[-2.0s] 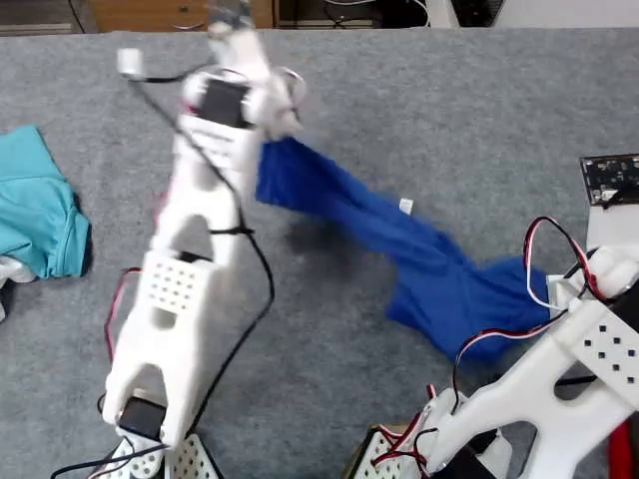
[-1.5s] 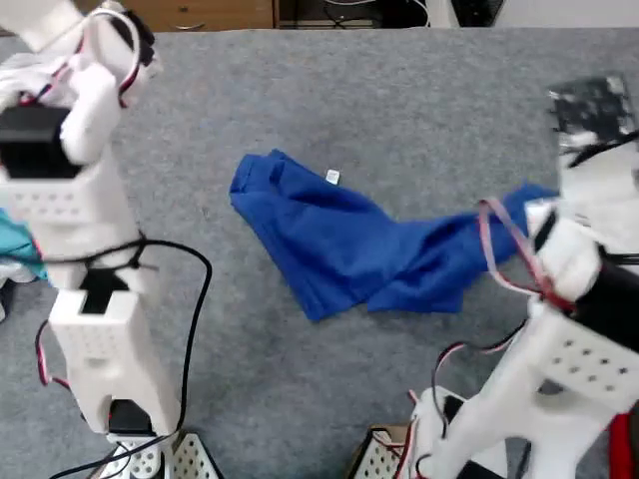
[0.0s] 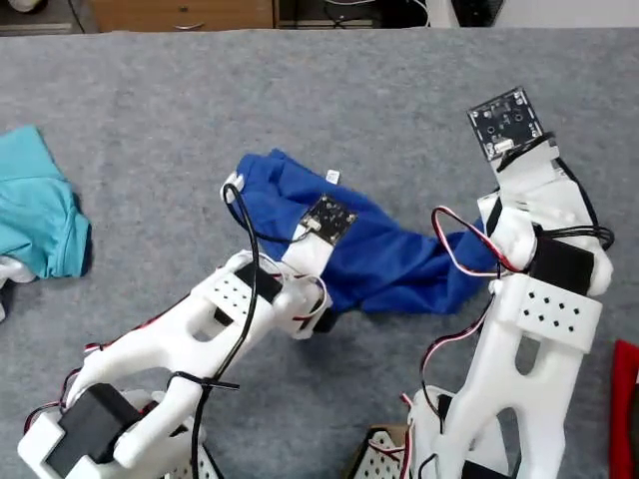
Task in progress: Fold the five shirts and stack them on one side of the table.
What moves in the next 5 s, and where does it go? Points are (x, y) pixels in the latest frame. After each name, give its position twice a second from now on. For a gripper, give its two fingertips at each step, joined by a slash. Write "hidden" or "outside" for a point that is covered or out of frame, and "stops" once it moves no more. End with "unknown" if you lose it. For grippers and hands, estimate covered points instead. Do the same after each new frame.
blue printed T-shirt: (357, 242) (357, 242) (357, 242) (356, 242) (356, 242) (357, 240) (378, 230) (391, 235) (358, 272) (325, 261) (297, 252)
left gripper: (309, 288)/(339, 309) (308, 291)/(337, 313) (307, 294)/(335, 316) (310, 297)/(335, 317) (317, 298)/(330, 309) (322, 283)/(327, 288) (286, 217)/(294, 226) (206, 158)/(218, 174) (142, 189)/(156, 205) (156, 163)/(166, 171) (172, 139)/(180, 141)
right gripper: (485, 226)/(493, 225) (485, 226)/(493, 225) (484, 227)/(492, 226) (484, 228)/(492, 227) (484, 228)/(492, 227) (484, 228)/(492, 227) (519, 211)/(532, 209) (587, 199)/(602, 198) (604, 163)/(621, 163) (502, 118)/(516, 116) (409, 119)/(417, 117)

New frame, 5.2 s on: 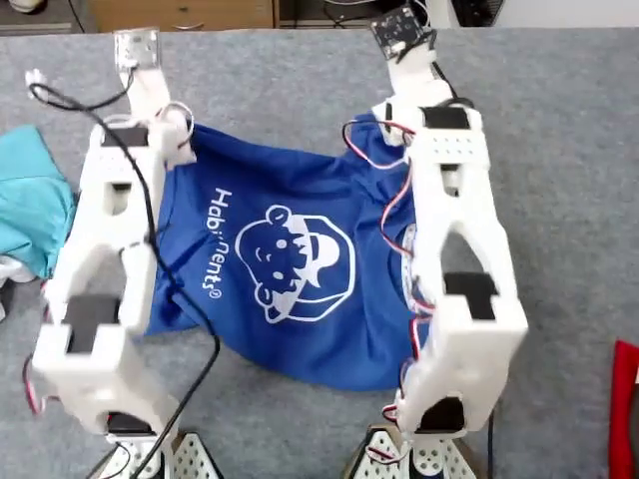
blue printed T-shirt: (293, 251) (292, 241) (290, 222) (290, 224) (290, 232) (290, 249) (290, 262) (293, 272) (291, 276) stops
left gripper: (177, 135)/(185, 137) (181, 119)/(189, 119) (184, 101)/(192, 100) (182, 116)/(190, 116) (179, 163)/(187, 164) (169, 206)/(176, 208) (153, 263)/(160, 265) (138, 300)/(145, 302) (132, 322)/(140, 325) (126, 267)/(155, 267) (151, 245)/(183, 243)
right gripper: (384, 124)/(392, 122) (379, 106)/(387, 104) (379, 73)/(387, 70) (378, 91)/(386, 88) (383, 115)/(391, 113) (387, 153)/(395, 151) (388, 207)/(396, 207) (396, 290)/(404, 290) (406, 327)/(414, 328) (412, 321)/(432, 314) (402, 235)/(427, 228)

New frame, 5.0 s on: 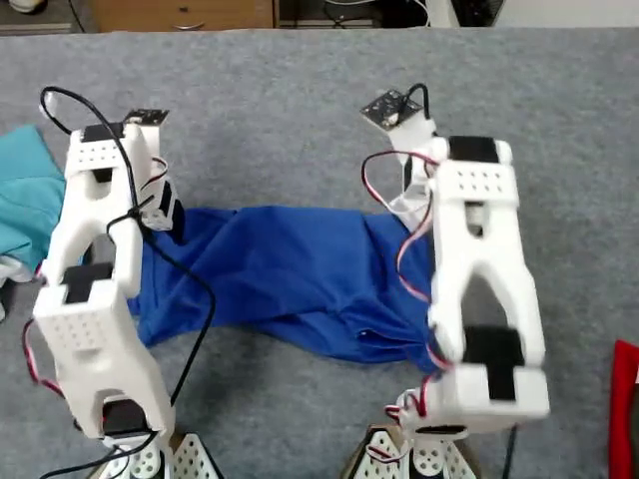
blue printed T-shirt: (288, 278) (287, 278) (286, 270) (289, 237) (294, 210) stops
left gripper: (151, 245)/(183, 243) (158, 238)/(185, 238) (162, 215)/(174, 215) (160, 173)/(168, 173) (155, 143)/(167, 142) (150, 150)/(174, 149) (146, 196)/(177, 195) (147, 252)/(182, 250) (152, 257)/(188, 252) (155, 250)/(182, 247) (153, 248)/(170, 246)
right gripper: (402, 235)/(427, 228) (397, 238)/(417, 232) (399, 228)/(409, 225) (414, 180)/(422, 178) (423, 155)/(435, 151) (412, 169)/(434, 159) (402, 200)/(429, 189) (402, 266)/(419, 244) (396, 291)/(411, 268) (392, 296)/(406, 278) (393, 295)/(402, 284)

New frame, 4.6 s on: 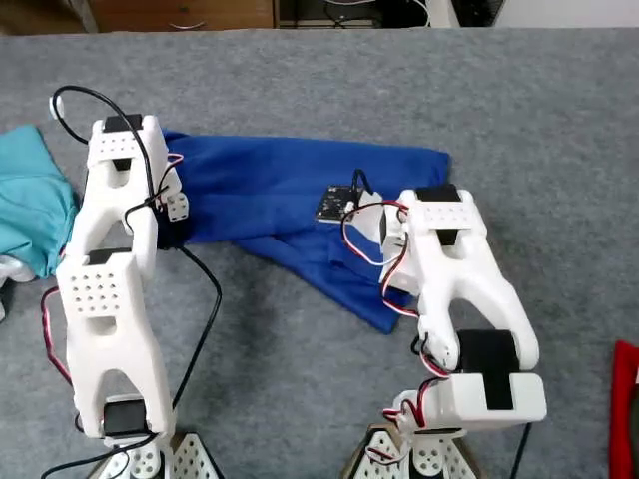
left gripper: (156, 249)/(180, 246) (153, 247)/(168, 245) (141, 251)/(170, 246) (131, 249)/(170, 247) (129, 249)/(170, 247) (127, 248)/(168, 245) (127, 245)/(168, 240) (127, 243)/(168, 238) (121, 236)/(163, 230) (106, 235)/(142, 227) (105, 239)/(139, 232)
right gripper: (391, 296)/(405, 279) (393, 294)/(401, 285) (393, 298)/(405, 284) (397, 306)/(415, 286) (401, 314)/(418, 295) (400, 317)/(413, 302) (398, 321)/(407, 311) stops

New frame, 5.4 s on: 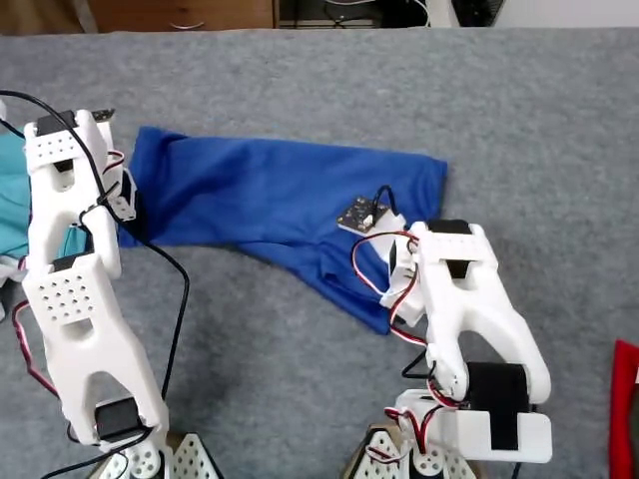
blue printed T-shirt: (294, 216) (292, 216) (295, 212) (305, 160) (319, 92) (327, 126) (320, 155) (324, 127) (340, 75) (344, 178) (378, 201)
left gripper: (110, 243)/(143, 237) (121, 241)/(134, 238) (125, 170)/(134, 168) (117, 40)/(126, 42) (46, 0)/(59, 3) outside (55, 24)/(70, 28) (72, 25)/(86, 30) (94, 30)/(108, 35) (43, 68)/(62, 71) (81, 156)/(102, 161)
right gripper: (397, 319)/(403, 314) (397, 319)/(403, 314) (418, 230)/(425, 225) (487, 63)/(496, 57) outside outside outside outside outside (619, 5)/(637, 5) outside

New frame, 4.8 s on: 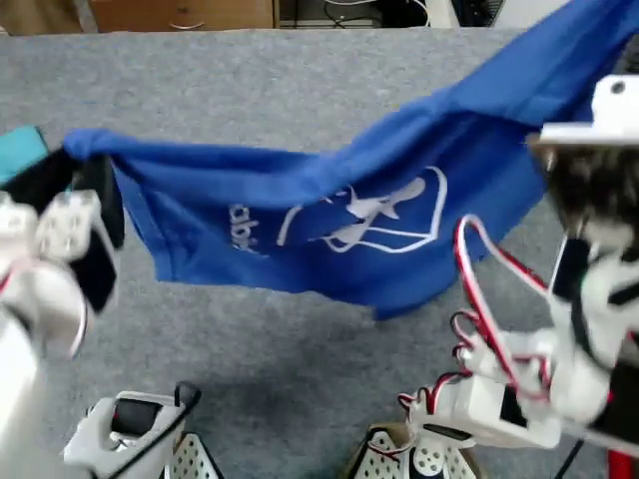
blue printed T-shirt: (371, 190) (388, 218) (379, 197) (356, 173) (344, 172) (338, 172) (336, 177) (340, 189) (344, 202) (348, 210) (349, 217)
left gripper: (77, 147)/(98, 153) (87, 169)/(108, 175) (115, 144)/(135, 148) (138, 124)/(153, 127) (152, 118)/(165, 120) (170, 106)/(180, 107) (182, 111)/(191, 112) (187, 143)/(195, 144) (191, 174)/(199, 175) (192, 200)/(200, 201) (187, 214)/(195, 215)
right gripper: outside outside outside (509, 3)/(520, 1) (493, 7)/(503, 5) (465, 14)/(474, 11) (451, 33)/(459, 30) (456, 71)/(465, 69) (462, 108)/(470, 107) (482, 156)/(490, 157) (485, 178)/(493, 179)

